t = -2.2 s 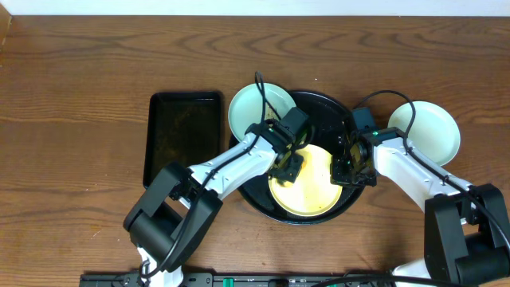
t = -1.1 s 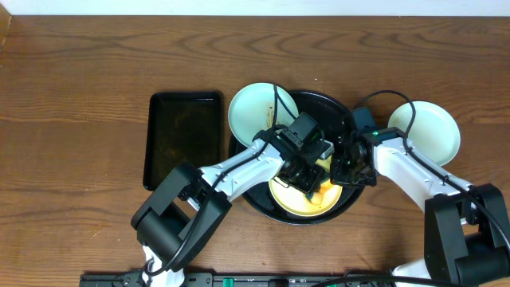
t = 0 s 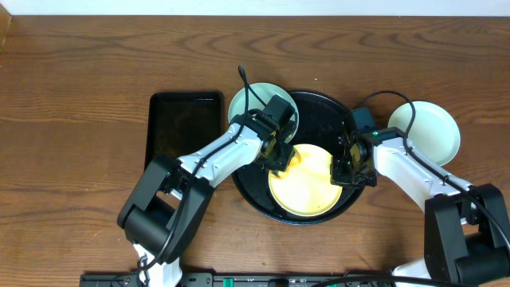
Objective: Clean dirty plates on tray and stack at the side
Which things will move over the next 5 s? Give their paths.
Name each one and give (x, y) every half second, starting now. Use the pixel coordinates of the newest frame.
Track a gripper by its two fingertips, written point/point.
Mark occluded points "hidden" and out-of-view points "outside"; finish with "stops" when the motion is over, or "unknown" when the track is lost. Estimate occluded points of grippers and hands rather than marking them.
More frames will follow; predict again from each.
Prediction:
yellow plate: (305, 180) (307, 180) (308, 180) (310, 178) (312, 175) (312, 174) (312, 174) (310, 174) (317, 165) (333, 147) (341, 133)
yellow sponge: (285, 162) (260, 145) (236, 130) stops
robot's left gripper: (278, 162)/(280, 162) (272, 140)/(273, 141) (229, 130)/(231, 130) stops
robot's right gripper: (341, 183)/(341, 183) (340, 182)/(344, 182) (341, 181)/(341, 181) (354, 157)/(354, 157) (358, 149)/(362, 150) (345, 175)/(350, 175) (330, 171)/(357, 173) (344, 174)/(344, 174) (350, 168)/(350, 168) (373, 137)/(373, 137) (375, 115)/(375, 115)

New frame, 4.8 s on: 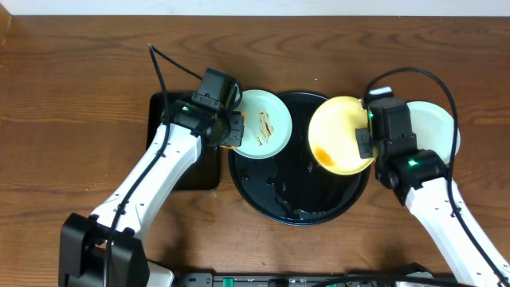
yellow plate: (343, 136) (338, 130) (342, 125) (358, 116) (413, 120) (429, 129) (424, 133) stops
pale green plate: (257, 124) (257, 124) (257, 124) (257, 124) (257, 124) (257, 124) (257, 124) (257, 124) (259, 130) (264, 141) (286, 150)
robot's right gripper: (378, 123)/(378, 123) (365, 115)/(365, 115) (371, 109)/(371, 109) (391, 110)/(391, 110) (468, 129)/(468, 129) (471, 143)/(475, 147) (412, 124)/(422, 129) (320, 130)/(332, 132) (284, 144)/(293, 145) (292, 144)/(292, 144) (320, 139)/(320, 139)

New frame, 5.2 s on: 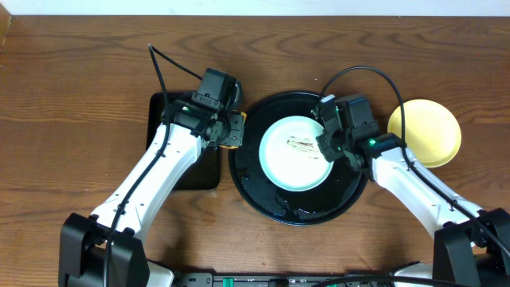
pale green plate: (296, 153) (309, 151) (310, 152) (310, 153) (310, 153) (299, 165) (296, 162) (296, 166) stops
yellow sponge: (235, 130) (235, 130) (235, 130) (235, 130) (235, 130) (235, 130) (254, 127) (300, 143) (318, 153) (316, 157) (314, 160)
robot's left gripper: (228, 131)/(230, 131) (228, 131)/(230, 131) (228, 131)/(230, 131) (228, 131)/(230, 131) (228, 131)/(230, 131) (228, 131)/(230, 131) (247, 125)/(249, 125) (294, 144)/(296, 145) (312, 153)/(314, 153) (310, 158)/(311, 158) (311, 160)/(312, 160)
robot's right gripper: (327, 133)/(327, 133) (336, 123)/(340, 120) (328, 159)/(343, 158) (330, 176)/(345, 182) (322, 182)/(334, 189) (330, 180)/(330, 180) (330, 168)/(330, 168) (331, 170)/(331, 170) stops

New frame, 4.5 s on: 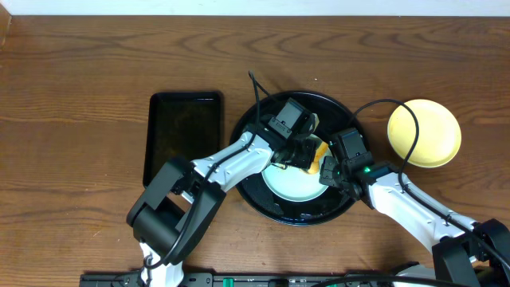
pale green plate: (296, 166) (297, 166) (297, 167) (297, 168) (297, 168) (297, 168) (297, 168) (299, 167) (304, 162) (309, 157) (317, 153)
yellow sponge: (316, 157) (314, 160) (309, 162) (303, 165) (298, 168) (290, 167) (279, 155) (265, 145) (253, 141) (241, 138) (237, 136)
robot's left gripper: (310, 158)/(311, 158) (311, 160)/(312, 160) (289, 157)/(290, 157) (271, 155)/(272, 155) (289, 164)/(290, 165) (277, 160)/(278, 160) (267, 149)/(268, 149) (244, 134)/(245, 134) (230, 132)/(232, 132) stops
robot's right gripper: (331, 171)/(331, 171) (332, 172)/(332, 172) (331, 173)/(331, 173) (332, 174)/(332, 174) (333, 174)/(333, 174) (333, 174)/(333, 174) (332, 175)/(332, 175) (332, 176)/(338, 178) (331, 174)/(331, 174) (338, 144)/(338, 144) (352, 144)/(352, 144)

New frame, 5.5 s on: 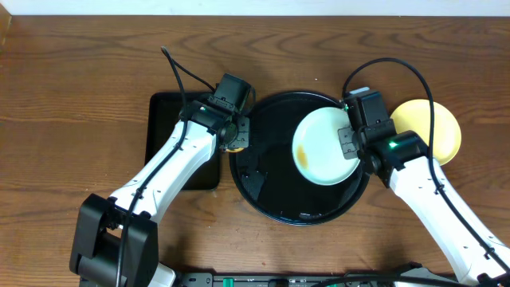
pale green plate: (328, 146) (338, 122) (348, 112) (393, 111) (431, 131) (466, 157) (490, 180) (492, 182) (492, 183) hidden hidden
robot's right gripper: (360, 130)/(360, 130) (342, 108)/(342, 108) (375, 101)/(375, 101) (443, 109)/(443, 109) (489, 130)/(489, 130) (470, 128)/(477, 134) (459, 141)/(466, 146) (460, 163)/(468, 169) (460, 180)/(467, 185) (455, 184)/(461, 189) (468, 164)/(482, 173)

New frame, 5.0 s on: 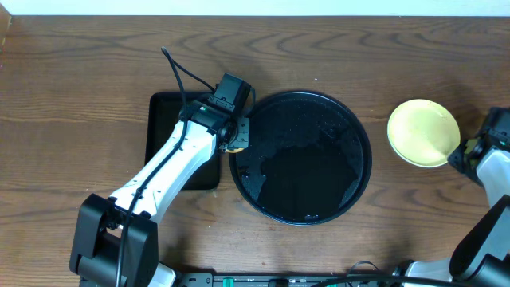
pale green plate: hidden (508, 184) (508, 189) (503, 194) (491, 172) (452, 147) (425, 131) stops
yellow sponge: (237, 136) (237, 136) (237, 136) (237, 136) (237, 136) (237, 136) (229, 133) (207, 125) (189, 129) (185, 137) (205, 140)
robot's left gripper: (231, 135)/(233, 135) (231, 135)/(233, 135) (230, 136)/(232, 136) (230, 136)/(232, 136) (230, 136)/(232, 136) (230, 136)/(232, 136) (230, 136)/(232, 136) (192, 122)/(194, 122) (186, 136)/(187, 135) (180, 142)/(181, 142) (194, 142)/(195, 142)
robot's right gripper: (468, 164)/(482, 173) (488, 177)/(502, 188) (479, 183)/(484, 187) (476, 174)/(476, 174) (468, 135)/(468, 135) (412, 105)/(412, 105) (399, 115)/(404, 115) (390, 132)/(395, 132) stops

